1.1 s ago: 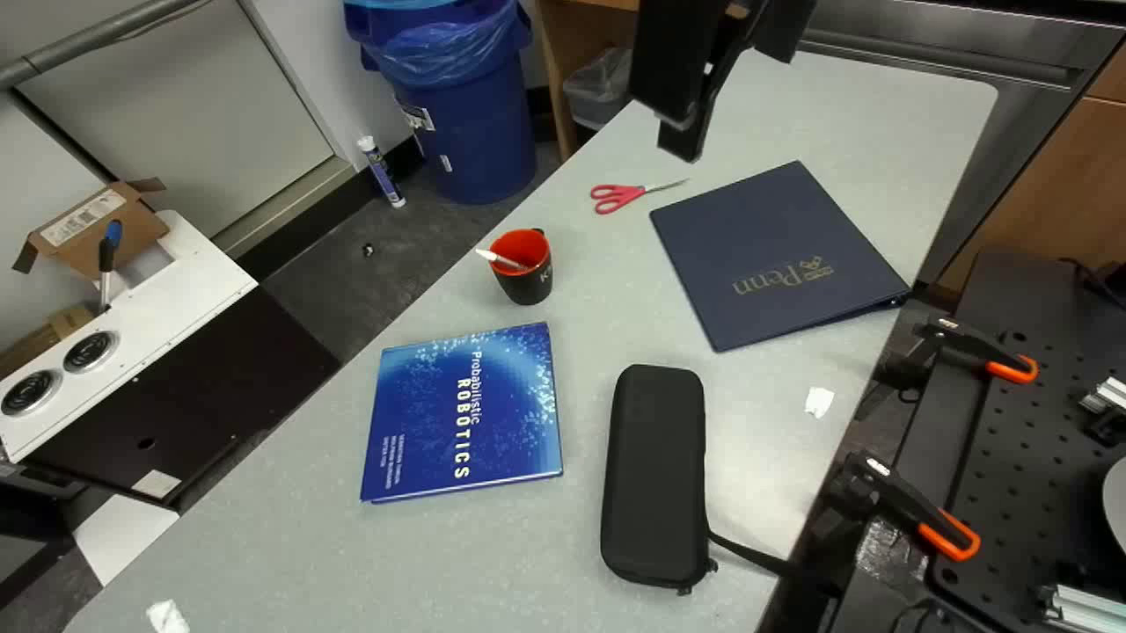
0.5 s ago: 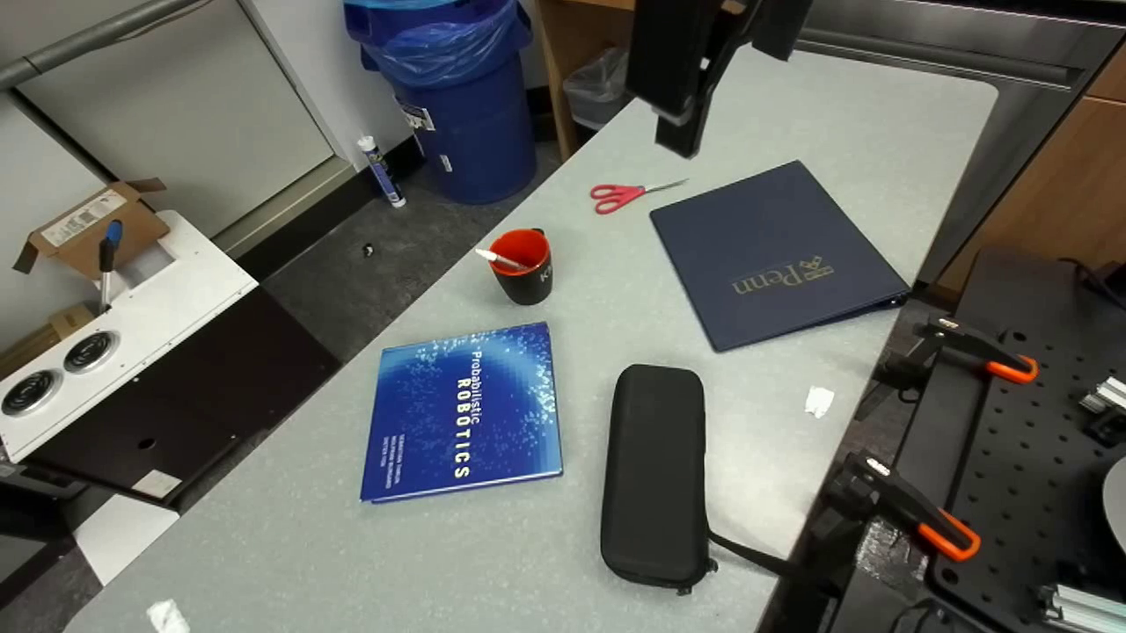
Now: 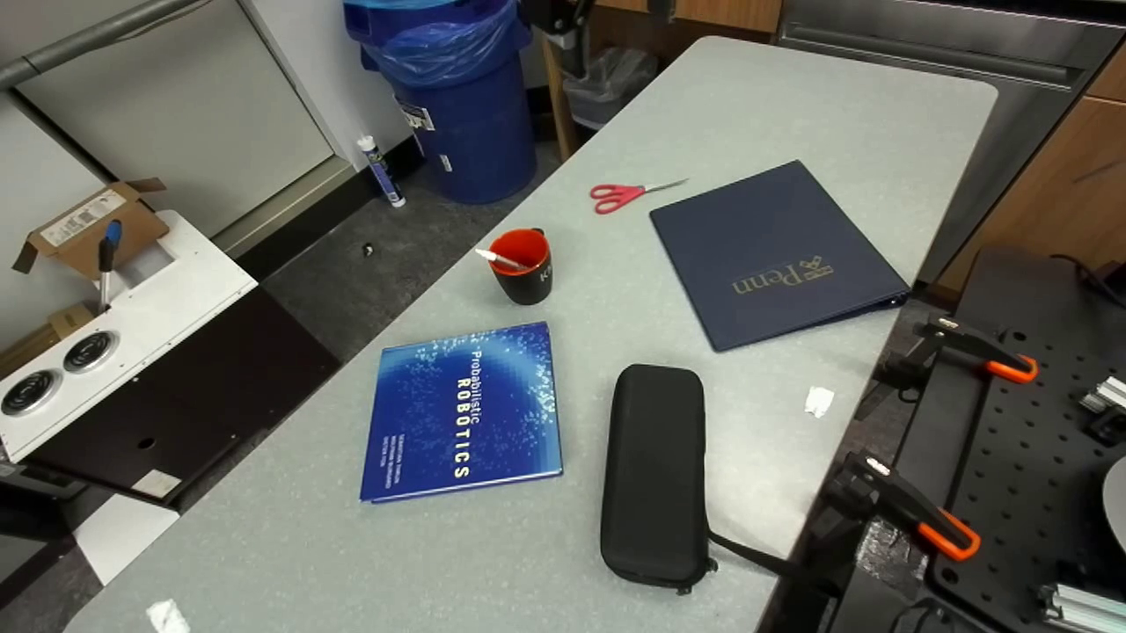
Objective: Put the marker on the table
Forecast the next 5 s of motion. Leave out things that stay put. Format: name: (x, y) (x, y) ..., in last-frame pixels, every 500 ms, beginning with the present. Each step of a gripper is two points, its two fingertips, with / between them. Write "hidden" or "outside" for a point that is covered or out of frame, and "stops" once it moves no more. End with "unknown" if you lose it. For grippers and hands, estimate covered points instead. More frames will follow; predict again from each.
black robot gripper: (575, 76)/(663, 18) (549, 116)/(624, 58) (524, 156)/(584, 99) (499, 195)/(546, 139) (488, 219)/(533, 163) (478, 243)/(520, 188) (472, 260)/(511, 206) (472, 269)/(508, 217) (473, 262)/(498, 226) (474, 255)/(489, 235) (473, 248)/(479, 241)

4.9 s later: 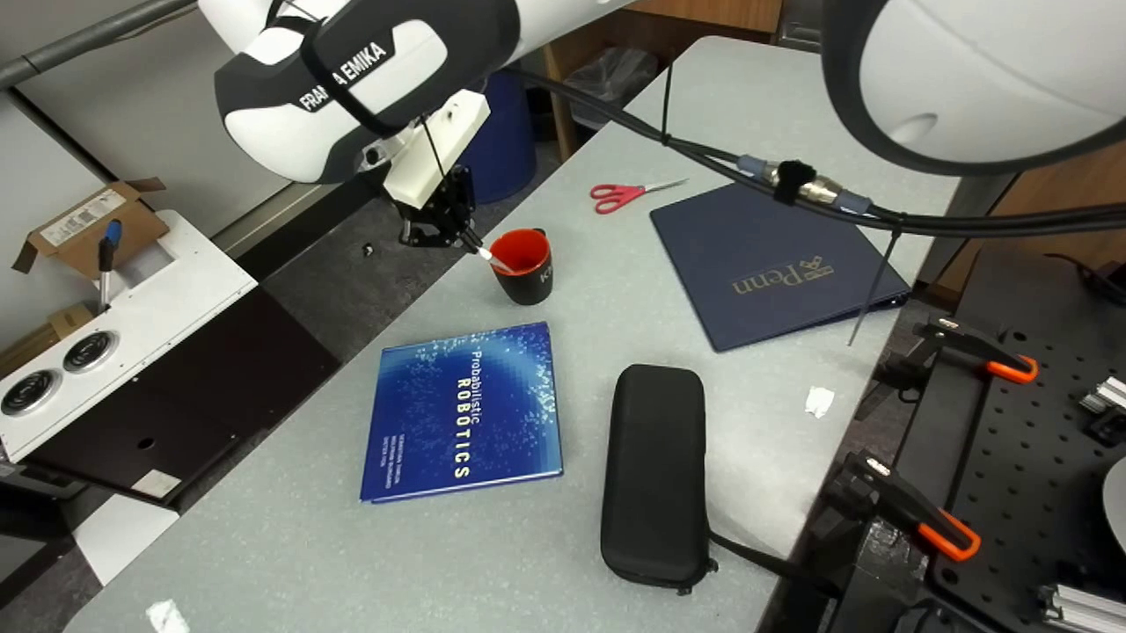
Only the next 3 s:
white marker: (507, 267) (492, 257) (544, 275) (630, 308) (643, 321) (635, 329) (635, 329)
black robot gripper: (475, 250)/(480, 243) (462, 237)/(468, 229) (515, 255)/(521, 248) (600, 290)/(606, 283) (601, 306)/(610, 294) (582, 317)/(606, 283) (570, 322)/(609, 269)

